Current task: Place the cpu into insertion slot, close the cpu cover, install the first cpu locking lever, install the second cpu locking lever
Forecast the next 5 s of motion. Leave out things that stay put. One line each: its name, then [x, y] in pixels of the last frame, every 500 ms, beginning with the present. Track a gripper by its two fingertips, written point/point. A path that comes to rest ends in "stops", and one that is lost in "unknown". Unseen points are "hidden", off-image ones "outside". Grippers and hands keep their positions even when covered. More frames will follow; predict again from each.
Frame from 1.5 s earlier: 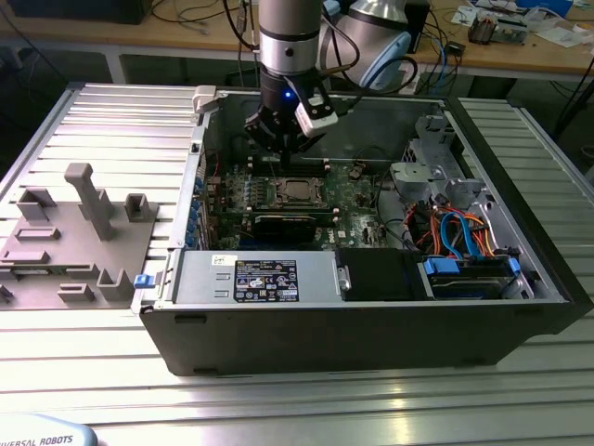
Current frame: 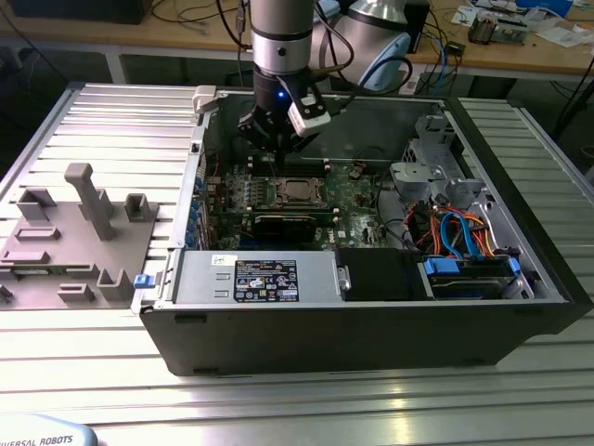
gripper: [280, 169]/[279, 169] [279, 169]/[278, 169] [277, 169]/[277, 169] [276, 169]/[275, 169] [273, 169]/[273, 169] [269, 168]/[269, 168] [263, 165]/[263, 165] [261, 163]/[260, 163] [260, 159]/[260, 159] stops

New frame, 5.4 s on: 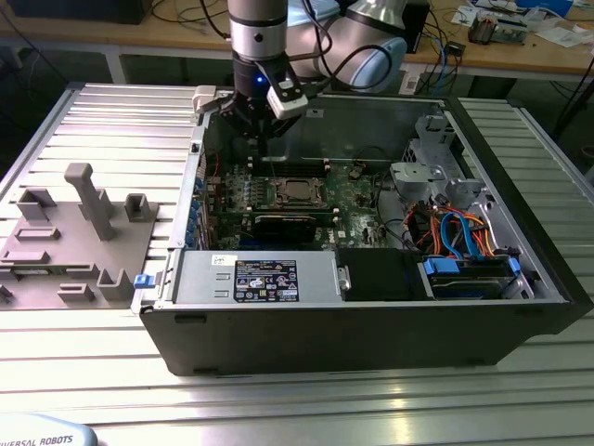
metal CPU locking lever: [272, 168] [272, 168] [273, 168] [273, 167] [274, 167] [275, 167] [275, 167] [276, 167] [276, 166] [284, 168] [294, 170]
gripper: [263, 155]/[262, 155] [265, 155]/[265, 155] [267, 155]/[266, 155] [267, 155]/[267, 155] [267, 155]/[267, 155] [268, 156]/[268, 156] [269, 156]/[269, 156] [271, 157]/[270, 157] [272, 157]/[272, 157] stops

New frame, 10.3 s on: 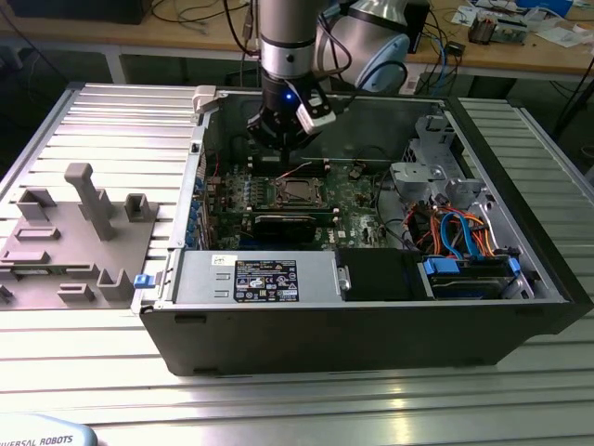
gripper: [285, 166]/[285, 166] [287, 167]/[287, 167] [288, 167]/[288, 167] [288, 169]/[288, 169] [288, 169]/[288, 169] [288, 169]/[287, 169] [288, 170]/[287, 170] [288, 170]/[288, 170] [291, 171]/[290, 171] [295, 173]/[295, 173] [300, 175]/[299, 175]

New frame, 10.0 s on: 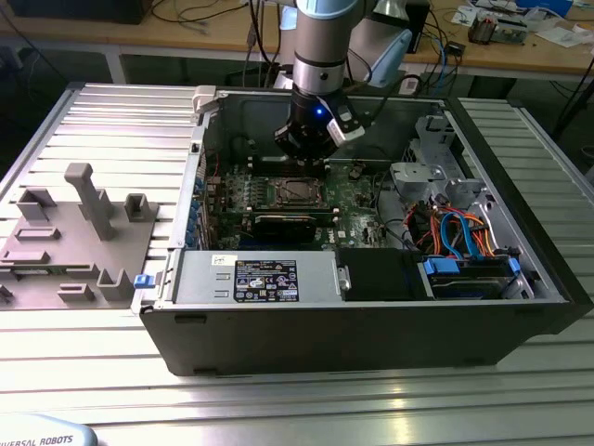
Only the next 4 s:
gripper: [306, 174]/[306, 174] [307, 178]/[307, 178] [308, 186]/[308, 186] [309, 188]/[309, 188] [310, 182]/[310, 182] [311, 176]/[310, 176] stops

